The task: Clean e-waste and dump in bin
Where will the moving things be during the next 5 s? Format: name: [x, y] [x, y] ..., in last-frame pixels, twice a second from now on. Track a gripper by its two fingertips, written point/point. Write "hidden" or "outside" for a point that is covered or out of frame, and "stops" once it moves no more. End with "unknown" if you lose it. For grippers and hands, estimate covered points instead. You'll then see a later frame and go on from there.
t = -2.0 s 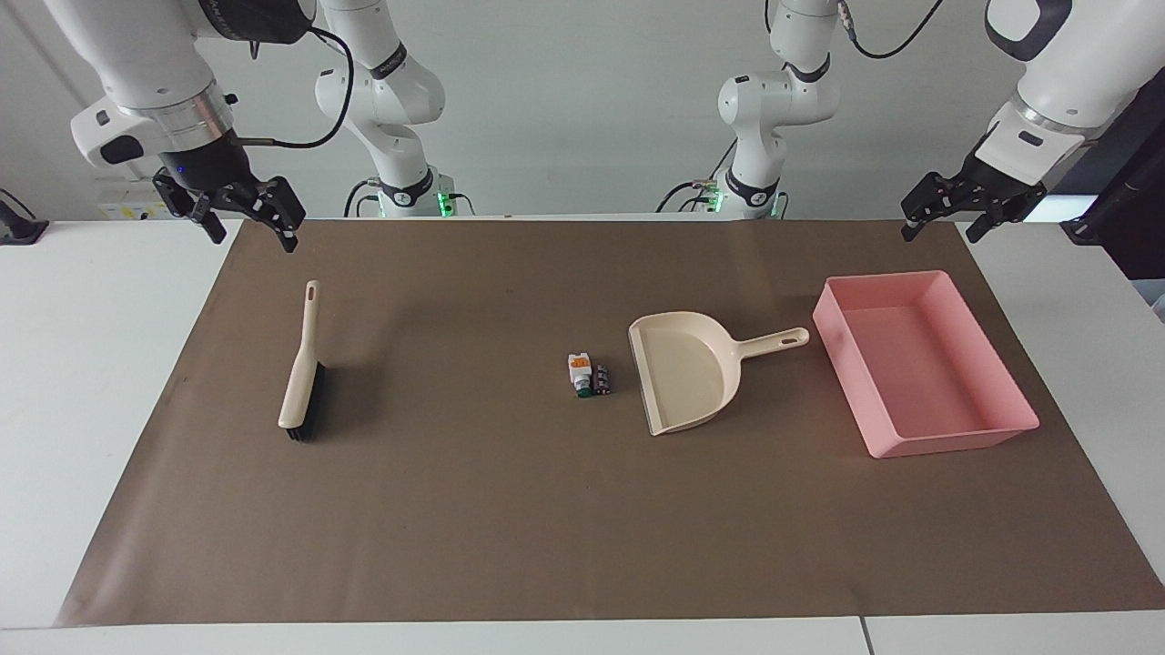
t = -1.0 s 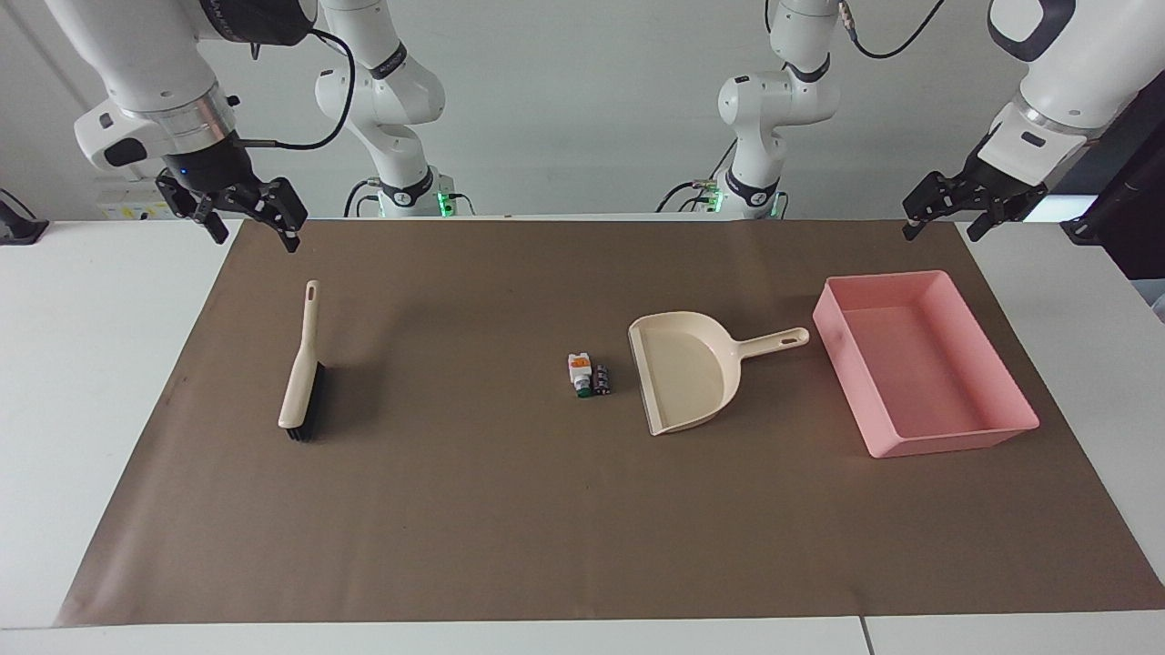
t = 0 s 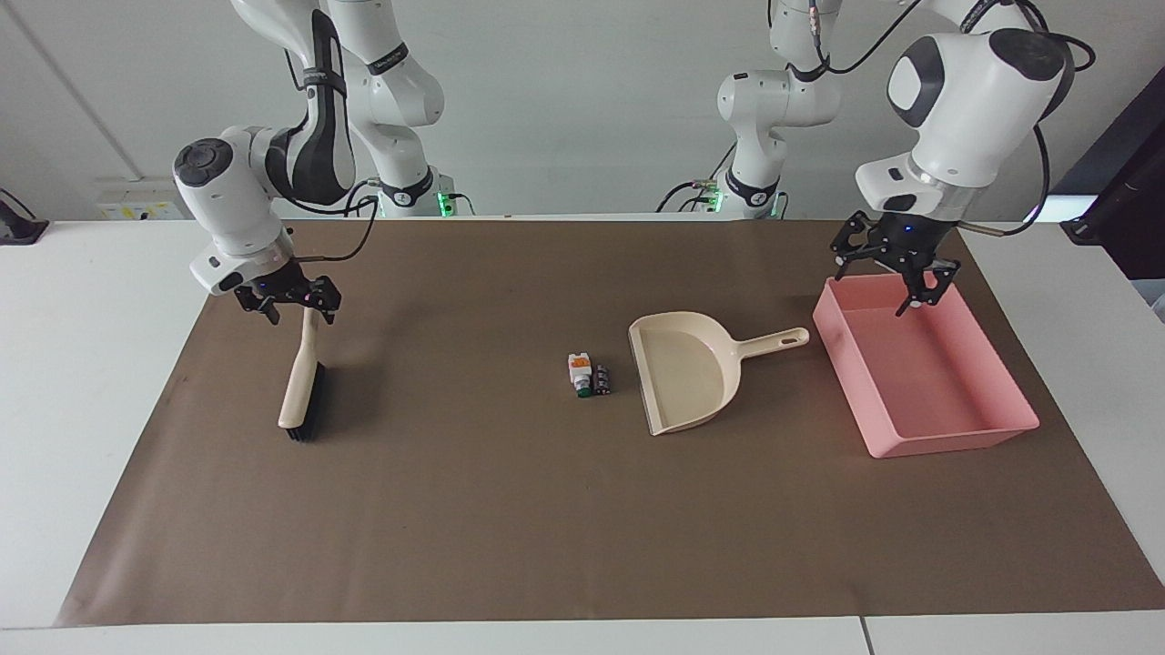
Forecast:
beige hand brush: [302, 373] [302, 373] [302, 373] [302, 373] [302, 373] [304, 373] [324, 375] [445, 355] [513, 341] [564, 344] [627, 338]
green and white push-button switch: [581, 373] [581, 373] [581, 373] [581, 373] [581, 373] [581, 373] [581, 373] [581, 373] [581, 373] [591, 373] [650, 370]
black capacitor: [603, 380] [603, 380] [603, 380] [603, 380] [603, 380] [603, 380] [603, 380] [603, 380] [603, 380] [610, 380] [672, 387]
robot's left gripper: [850, 276]/[907, 307] [784, 296]/[809, 338] [754, 323]/[773, 364] [750, 332]/[769, 371] [741, 335]/[759, 371] [744, 350]/[751, 363] [751, 352]/[758, 366] [750, 348]/[754, 362] [739, 352]/[743, 366] stops
robot's right gripper: [277, 320]/[328, 320] [285, 324]/[334, 323] [291, 324]/[335, 323] [293, 325]/[330, 324] [298, 325]/[327, 324] [307, 325]/[320, 325] [325, 320]/[339, 320] [449, 303]/[462, 303] [516, 290]/[528, 290] [550, 299]/[563, 298] [610, 299]/[622, 297]

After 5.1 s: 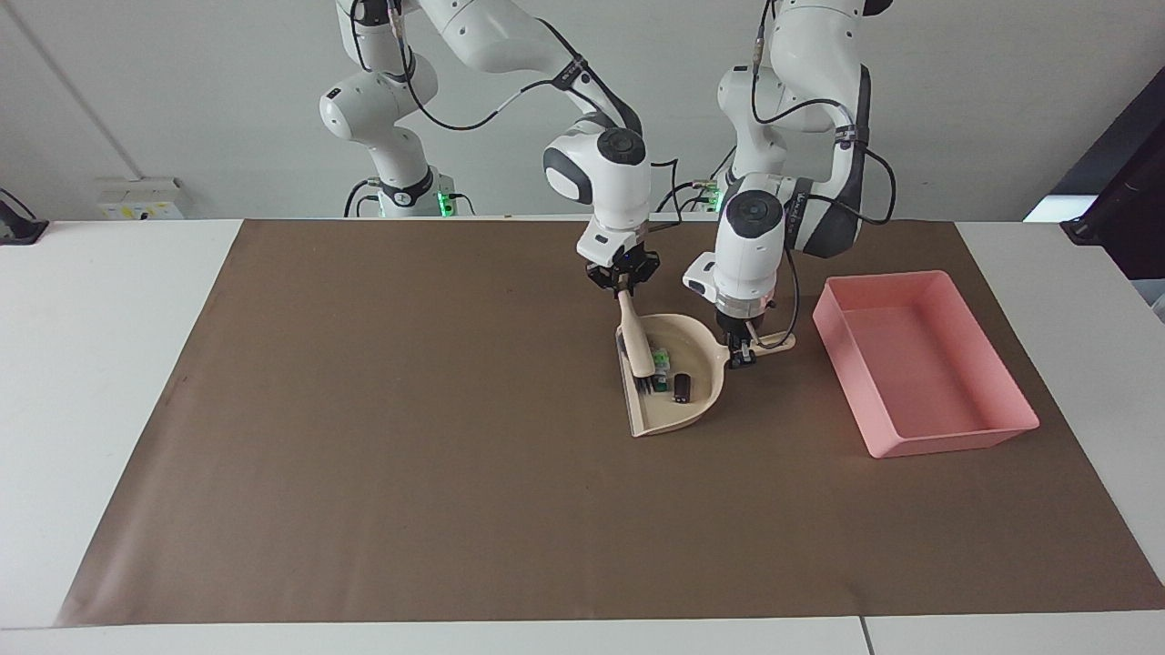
beige hand brush: [635, 337] [647, 335] [600, 306] [430, 325] [304, 356] [293, 369] stops
beige dustpan: [681, 369] [684, 368] [702, 369] [739, 354] [836, 332] [957, 330] [978, 341] [966, 344] [958, 330] [927, 316] [830, 327]
green and white push-button switch: [659, 369] [671, 366] [687, 367] [723, 352] [819, 331] [941, 329] [951, 339] [907, 357] [891, 371] stops
black capacitor: [681, 388] [691, 386] [709, 387] [760, 377] [863, 355] [993, 347] [984, 356] [909, 376] [888, 393] [902, 404] [930, 416]
robot's left gripper: [731, 352]/[736, 366] [734, 354]/[738, 368] [754, 357]/[758, 372] [787, 340]/[793, 355] [891, 312]/[902, 327] [1021, 297]/[1037, 311] [1058, 307]/[1071, 322] [1033, 315]/[1042, 332] [1071, 278]/[1082, 294] [1043, 264]/[1054, 280] [877, 312]/[882, 328]
robot's right gripper: [619, 296]/[630, 294] [629, 293]/[641, 291] [592, 260]/[605, 259] [417, 267]/[432, 267] [306, 296]/[321, 295] [294, 315]/[308, 315] [299, 314]/[312, 314] [300, 316]/[314, 316] [291, 314]/[323, 314] [281, 313]/[337, 315] [261, 271]/[324, 281]

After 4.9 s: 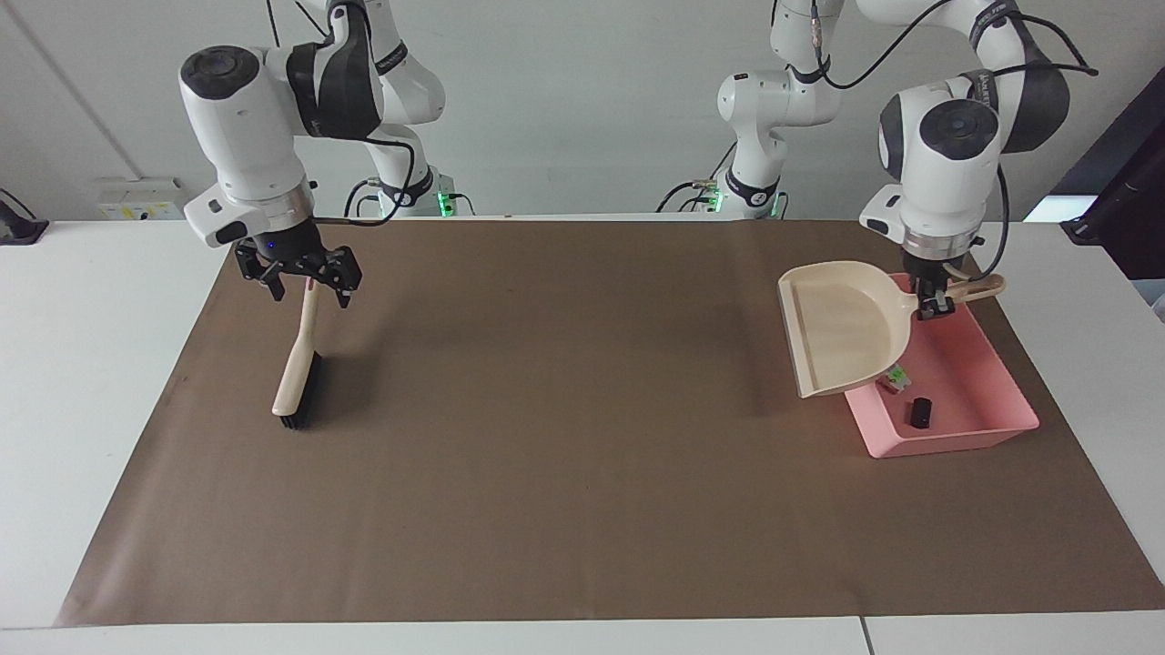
beige dustpan: [857, 322] [761, 340] [717, 356] stops
black capacitor: [919, 413] [956, 423] [968, 426] stops
robot's left gripper: [922, 299]/[928, 315] [802, 325]/[805, 340] [767, 346]/[770, 360] [765, 344]/[769, 362] [773, 319]/[795, 357] [796, 302]/[848, 318] [855, 302]/[912, 297] [925, 234]/[989, 229] [927, 228]/[989, 225] [919, 232]/[978, 228] [912, 234]/[972, 231]
robot's right gripper: [281, 296]/[342, 303] [204, 205]/[268, 219] [218, 213]/[281, 226] [221, 213]/[284, 226] [230, 224]/[296, 236] [241, 228]/[307, 238] stops

